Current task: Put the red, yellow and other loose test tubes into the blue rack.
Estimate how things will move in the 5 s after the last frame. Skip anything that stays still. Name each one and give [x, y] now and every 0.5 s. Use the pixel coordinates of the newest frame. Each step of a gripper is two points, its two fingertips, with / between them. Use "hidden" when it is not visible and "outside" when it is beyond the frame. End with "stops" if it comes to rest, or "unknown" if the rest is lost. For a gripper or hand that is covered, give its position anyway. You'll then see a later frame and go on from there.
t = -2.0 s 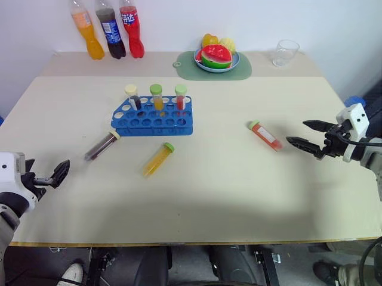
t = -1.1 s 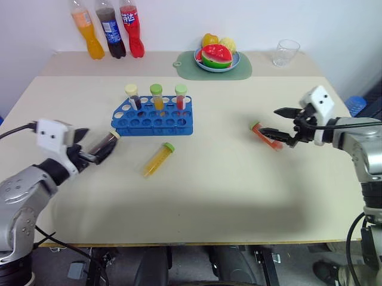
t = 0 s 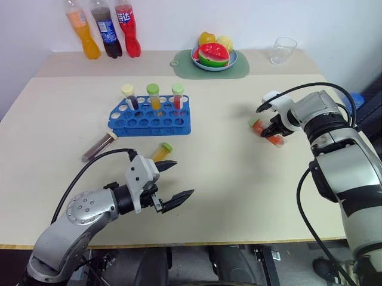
red test tube with green cap: [267, 133] [227, 90] [176, 93] [174, 100] [173, 102] [175, 103] [172, 106] [173, 109] [176, 112] [179, 114] [182, 114]
yellow test tube with green cap: [156, 160] [154, 160] [158, 159] [154, 160] [154, 160] [154, 160] [154, 160] [154, 160] [155, 160] [156, 156] [153, 135]
left gripper: [177, 162]/[195, 190] [136, 138]/[161, 153] [114, 131]/[143, 140] [115, 133]/[144, 142] [116, 133]/[145, 142] [116, 132]/[145, 141] [117, 132]/[146, 142] [125, 138]/[150, 148] [138, 149]/[158, 160] [149, 152]/[160, 160] [147, 131]/[158, 136]
right gripper: [270, 126]/[261, 135] [232, 86]/[220, 95] [182, 90]/[167, 92] [179, 97]/[166, 100] [179, 98]/[165, 101] [180, 98]/[168, 101] [178, 102]/[166, 105] [189, 112]/[180, 122] [209, 127]/[204, 149] [216, 141]/[214, 171] [209, 139]/[204, 168]

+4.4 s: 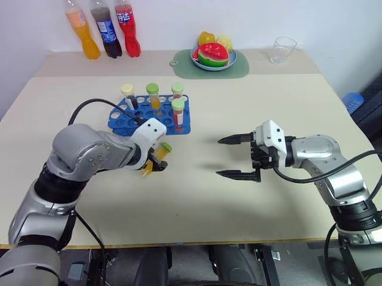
red test tube with green cap: [178, 114] [181, 114] [185, 114] [187, 114] [187, 114] [188, 114] [185, 114] stops
yellow test tube with green cap: [156, 160] [154, 139] [151, 119] [153, 104] [158, 103] [161, 107] [161, 114] stops
dark test tube with cream cap: [98, 147] [102, 145] [105, 144] [108, 143] [108, 143] [109, 143] [107, 143] [103, 143] [88, 139] [73, 136] [100, 106]
left gripper: [149, 157]/[160, 165] [147, 135]/[158, 141] [145, 114]/[157, 117] [146, 97]/[159, 97] [152, 96]/[165, 95] [152, 96]/[168, 96] [128, 94]/[151, 97] [74, 117]/[100, 127] [70, 119]/[91, 128] [66, 122]/[81, 129] [93, 96]/[108, 98]
right gripper: [217, 141]/[215, 172] [210, 139]/[206, 168] [204, 137]/[196, 165] [199, 135]/[189, 160] [201, 138]/[190, 163] [202, 139]/[190, 163] [202, 135]/[190, 158] [203, 131]/[191, 154] [203, 133]/[190, 156] [202, 135]/[190, 158] [199, 134]/[187, 158]

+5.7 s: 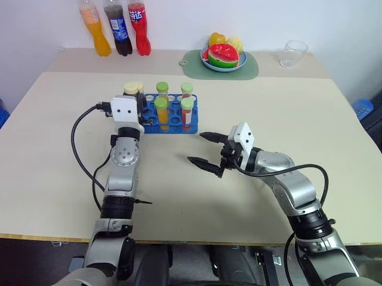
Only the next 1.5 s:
dark test tube with cream cap: [133, 103] [138, 101] [136, 106] [138, 114]
left gripper: [125, 94]/[140, 93] [131, 92]/[144, 90] [127, 96]/[144, 95] [118, 95]/[146, 97]
right gripper: [199, 134]/[187, 157] [199, 134]/[188, 157] [200, 135]/[188, 158] [207, 132]/[195, 155]

